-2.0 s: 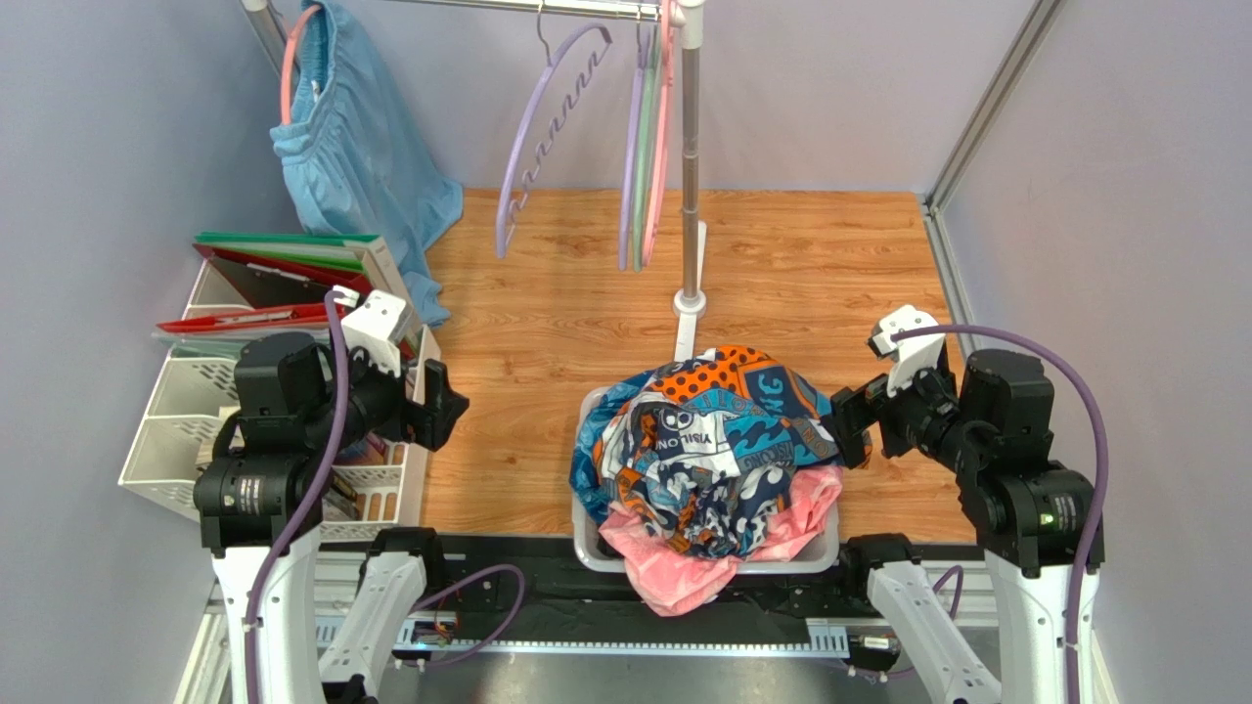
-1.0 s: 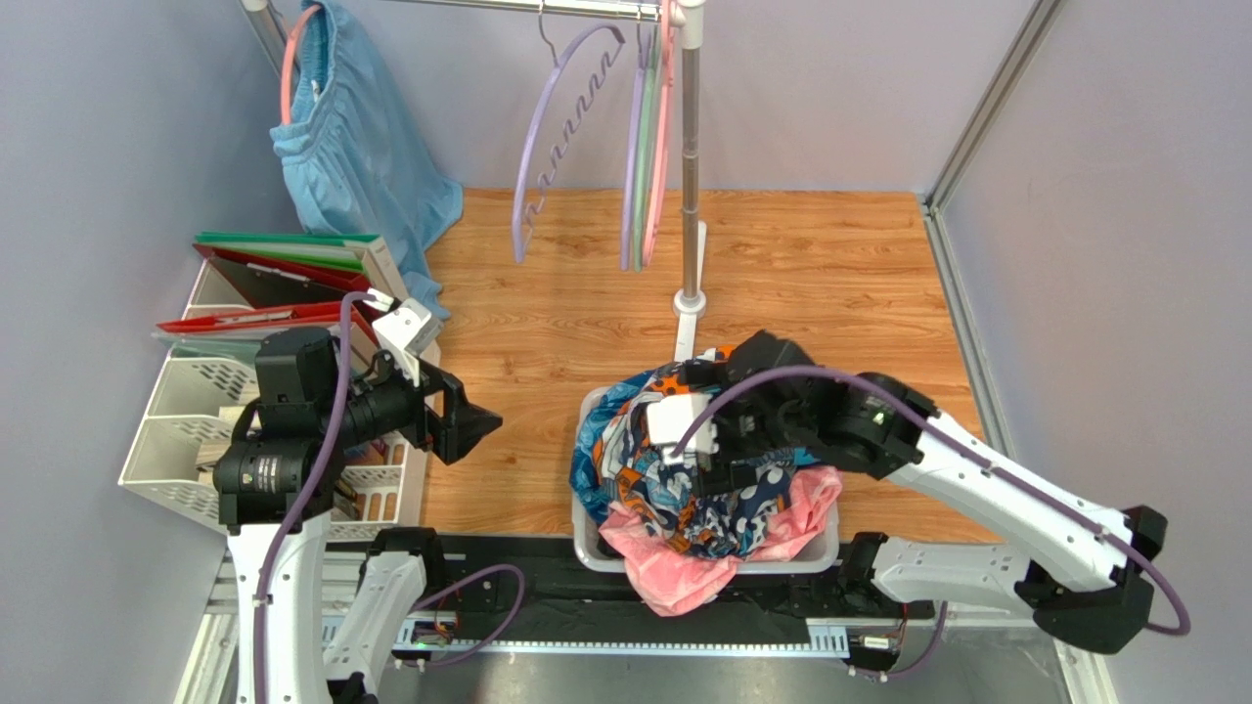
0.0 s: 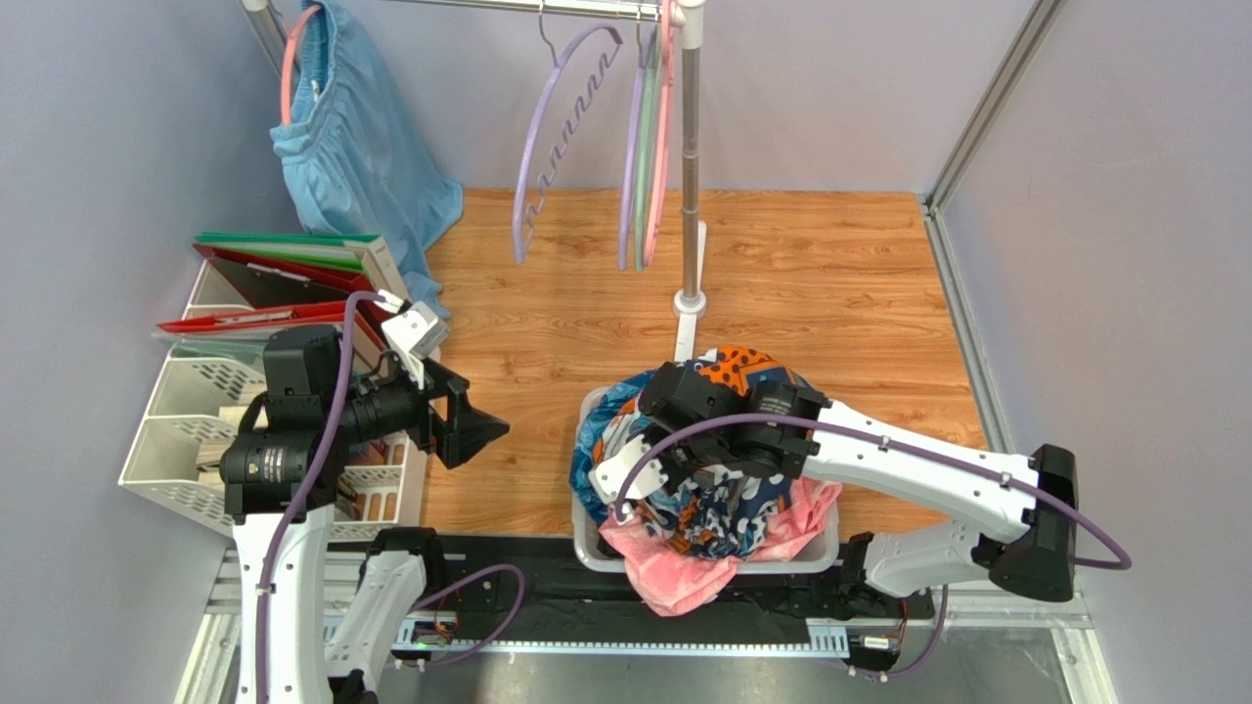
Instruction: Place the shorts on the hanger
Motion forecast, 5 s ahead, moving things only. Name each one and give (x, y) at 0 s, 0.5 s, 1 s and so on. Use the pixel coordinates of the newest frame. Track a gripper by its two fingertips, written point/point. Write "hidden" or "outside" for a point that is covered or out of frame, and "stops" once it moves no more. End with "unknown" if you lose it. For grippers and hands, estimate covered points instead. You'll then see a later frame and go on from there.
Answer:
robot's left gripper: (471, 385)/(508, 423) (495, 375)/(516, 442) (606, 382)/(590, 435) (698, 428)/(679, 442) (716, 470)/(686, 475) (706, 463)/(706, 463) (712, 386)/(712, 386) (731, 341)/(731, 341) (707, 337)/(711, 377) (705, 369)/(677, 443) (749, 421)/(741, 436)
robot's right gripper: (660, 433)/(660, 433) (722, 350)/(722, 350) (757, 363)/(757, 363) (722, 398)/(722, 398) (692, 427)/(692, 427) (688, 417)/(688, 417) (757, 388)/(798, 326) (723, 415)/(746, 364) (740, 346)/(740, 346) (765, 376)/(765, 376) (761, 386)/(761, 385)

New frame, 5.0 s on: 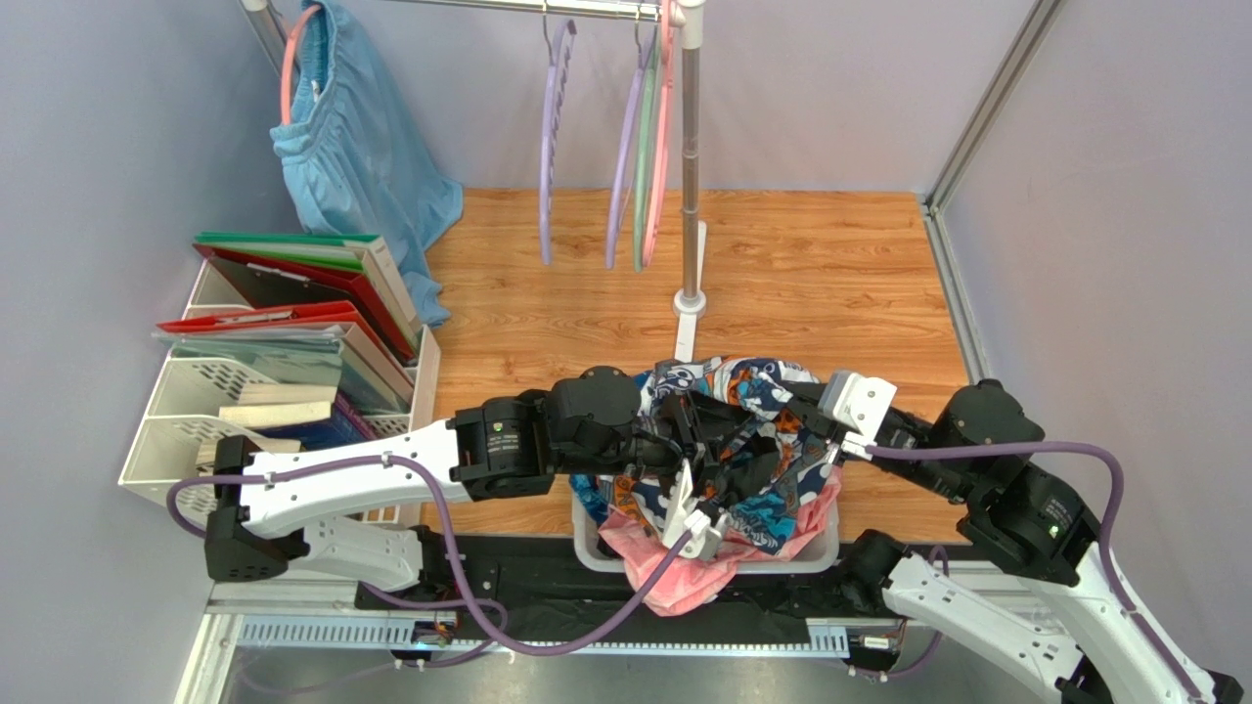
colourful patterned shorts: (722, 452) (722, 452) (722, 452) (720, 452) (716, 407) (708, 418) (710, 417) (712, 413) (757, 396) (767, 376) (681, 467)
robot's left gripper: (750, 417)/(746, 425) (729, 395)/(729, 395) (743, 394)/(716, 449) (744, 392)/(744, 392) (706, 267)/(706, 267) (698, 301)/(698, 301) (698, 303)/(698, 303) (689, 311)/(689, 311) (650, 270)/(650, 270) (599, 260)/(599, 260) (592, 424)/(592, 424)
robot's right gripper: (761, 387)/(761, 387) (759, 385)/(759, 385) (759, 388)/(759, 388) (765, 390)/(768, 383) (782, 404)/(818, 344) (743, 488)/(752, 432) (701, 519)/(703, 459) (737, 434)/(737, 434) (905, 310)/(905, 310) (926, 267)/(926, 267) (756, 418)/(756, 418)

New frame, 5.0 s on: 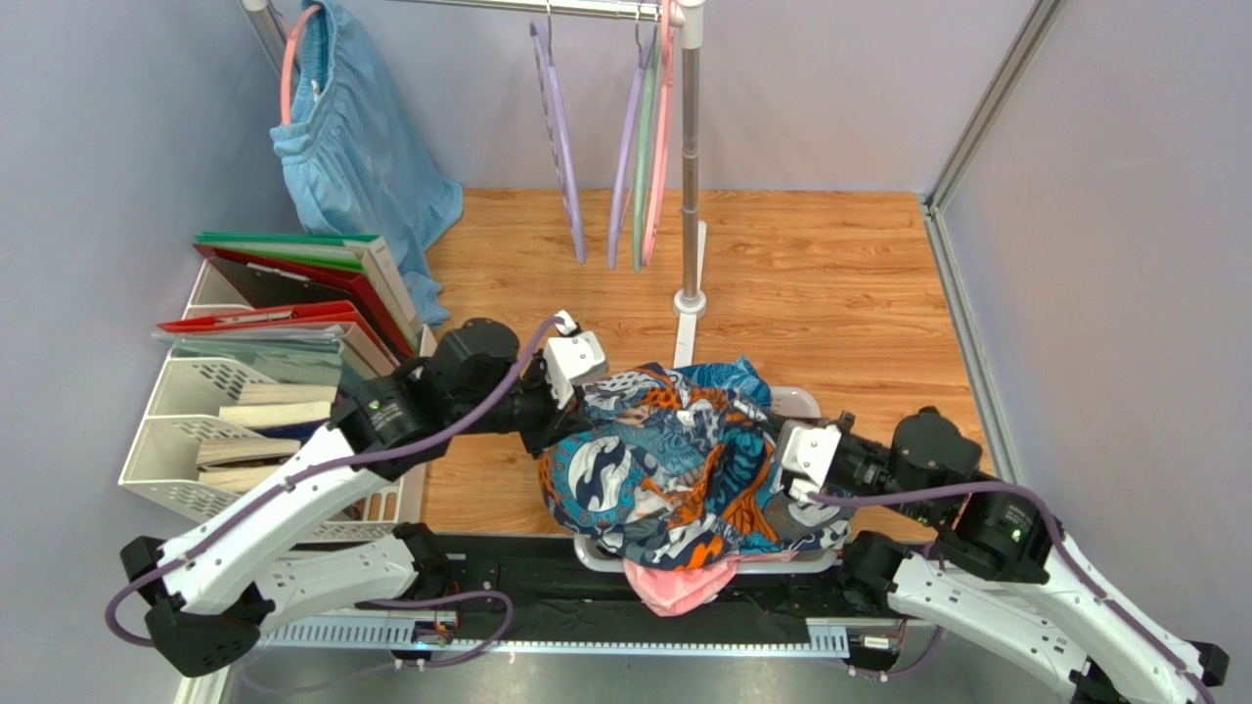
purple notched hanger: (560, 125) (571, 123) (571, 123) (572, 126) (568, 120) (546, 125) (506, 168) (488, 208) (474, 232) (519, 266) (558, 359)
robot's left gripper: (592, 424)/(592, 424) (561, 374)/(587, 422) (522, 134)/(557, 140) (570, 123)/(588, 114) (592, 120)/(594, 119) (574, 108)/(574, 108) (545, 165)/(545, 165) (527, 223)/(527, 223) (518, 248)/(518, 248) (494, 321)/(520, 328) (394, 375)/(451, 451)
robot's right gripper: (756, 418)/(756, 418) (768, 477)/(781, 415) (763, 418)/(796, 345) (737, 383)/(780, 322) (725, 370)/(774, 326) (729, 343)/(778, 300) (660, 259)/(705, 219) (529, 295)/(561, 253) (502, 292)/(518, 277) (560, 313)/(561, 311) (695, 423)/(695, 420)

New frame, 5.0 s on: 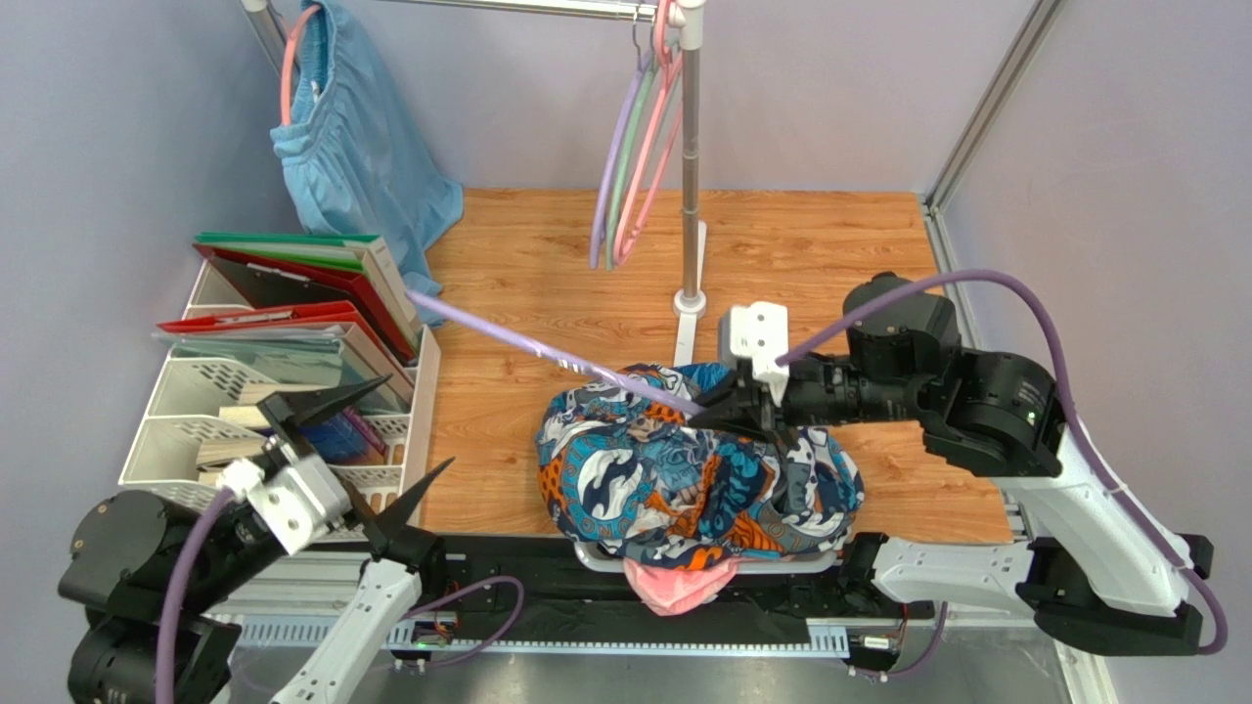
purple notched hanger: (558, 358) (616, 451) (626, 452) (662, 450) (718, 426) (787, 435) (821, 461) (817, 458) (811, 453) (803, 455) (788, 445)
robot's left gripper: (398, 374)/(454, 449) (482, 363)/(496, 433) (520, 408)/(515, 468) (558, 433)/(557, 434) (592, 412)/(592, 414) (596, 382)/(596, 423) (622, 391)/(615, 440) (607, 418)/(604, 433) (598, 430)/(598, 430) (601, 425)/(601, 425) (607, 433)/(607, 433)
robot's right gripper: (688, 415)/(688, 412) (738, 469)/(737, 466) (744, 470)/(743, 467) (742, 480)/(738, 424) (672, 406)/(673, 392) (776, 424)/(777, 418) (782, 449)/(783, 443) (776, 446)/(777, 440) (771, 437)/(772, 431) (765, 449)/(765, 443) (747, 439)/(748, 433)

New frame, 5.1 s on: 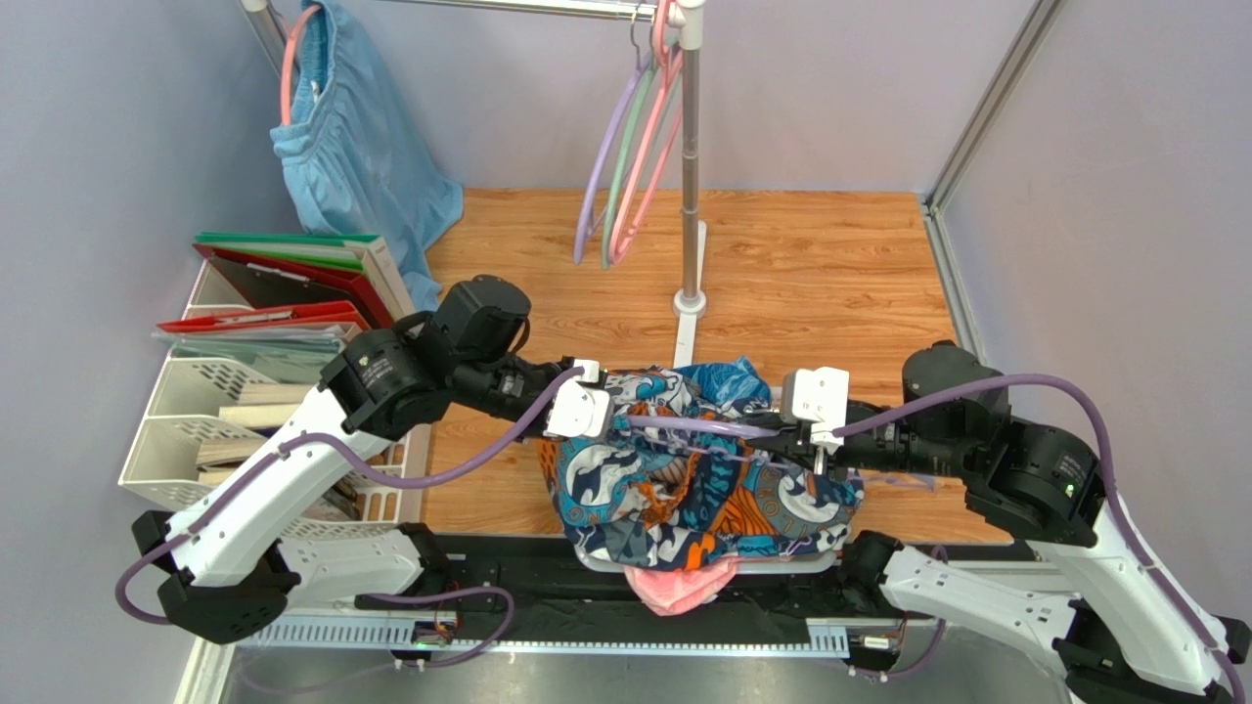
purple notched hanger: (786, 444) (775, 454) (772, 453) (766, 446) (754, 436) (719, 455) (708, 499) (711, 515) (712, 507) (702, 487) (675, 426)
robot's left gripper: (608, 432)/(608, 432) (600, 415)/(600, 415) (600, 427)/(600, 427) (614, 422)/(612, 428) (626, 424)/(617, 454) (605, 448)/(605, 450) (588, 495)/(586, 498) (589, 492)/(588, 495) (589, 487)/(587, 490) (569, 478)/(568, 482) (556, 450)/(556, 454)
robot's right gripper: (744, 439)/(745, 432) (763, 456)/(763, 449) (734, 449)/(734, 443) (728, 440)/(729, 434) (710, 431)/(710, 424) (721, 440)/(739, 372) (711, 361)/(744, 319) (682, 412)/(702, 377) (691, 447)/(701, 409) (727, 419)/(737, 393) (763, 391)/(763, 391)

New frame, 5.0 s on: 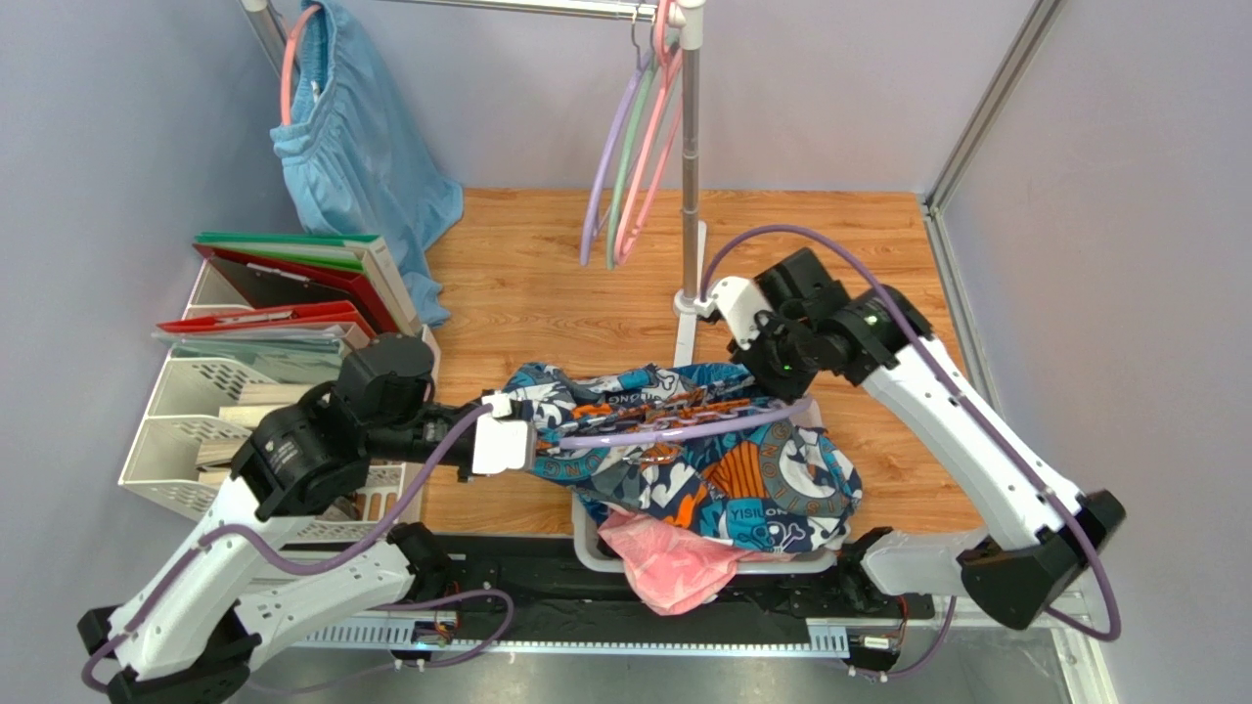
purple notched hanger: (673, 422) (666, 404) (667, 390) (676, 368) (704, 318) (695, 331) (679, 374) (686, 365) (689, 363) (689, 373) (689, 399)
robot's left gripper: (554, 448)/(554, 451) (533, 451)/(534, 454) (547, 443)/(547, 446) (554, 422)/(554, 426) (577, 388)/(577, 391) (565, 395)/(565, 399) (550, 423)/(550, 427) (568, 398)/(568, 402) (571, 401)/(571, 405) (573, 404)/(573, 408) (570, 426)/(569, 429)
robot's right gripper: (767, 388)/(767, 388) (811, 389)/(811, 389) (812, 393)/(812, 393) (827, 352)/(827, 352) (802, 389)/(802, 389) (815, 380)/(815, 380) (831, 359)/(831, 359) (828, 338)/(828, 338) (798, 333)/(836, 290) (746, 388)/(754, 331) (680, 407)/(680, 402)

